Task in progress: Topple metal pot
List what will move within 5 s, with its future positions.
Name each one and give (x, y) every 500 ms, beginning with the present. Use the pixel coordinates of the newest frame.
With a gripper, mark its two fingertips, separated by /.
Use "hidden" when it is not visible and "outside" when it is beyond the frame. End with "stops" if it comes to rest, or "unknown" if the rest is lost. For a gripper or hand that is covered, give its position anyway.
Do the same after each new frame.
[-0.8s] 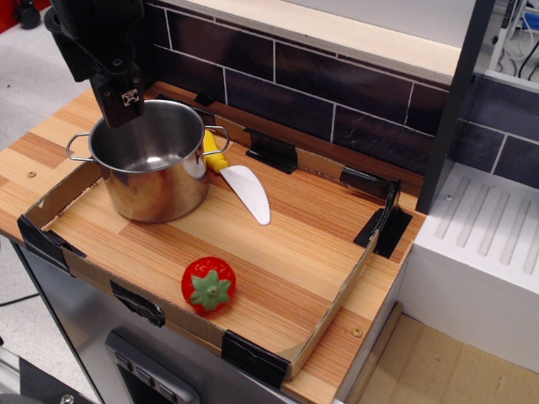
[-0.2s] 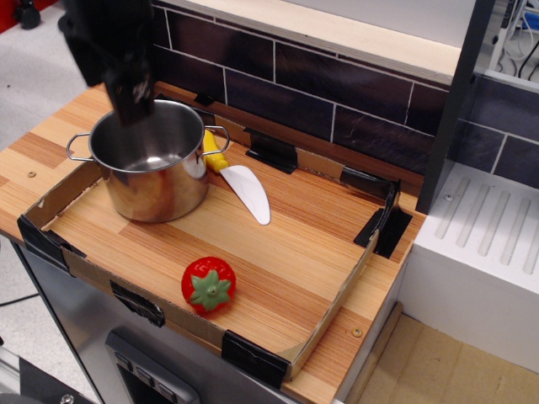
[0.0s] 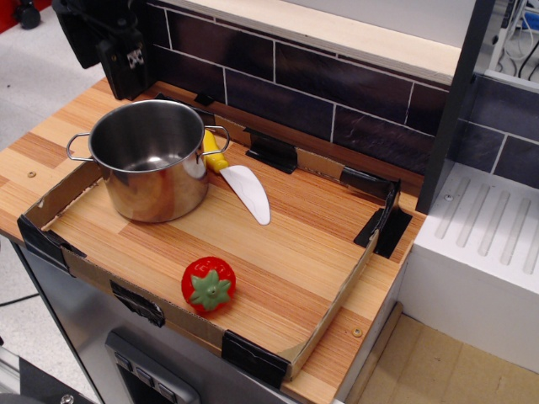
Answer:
stainless steel pot: (152, 161) (152, 161) (152, 161) (153, 161) (157, 162) (134, 132) (122, 146) (120, 164) (140, 192) (150, 202) (151, 192)
black robot gripper: (131, 93)/(91, 63) (128, 95)/(90, 69) (148, 120)/(112, 92) (141, 126)/(113, 106) (129, 127)/(120, 120) (106, 96)/(97, 89) (98, 132)/(89, 124) (87, 169)/(79, 161) (72, 184)/(83, 170) (40, 146)/(61, 132) (13, 103)/(35, 91)

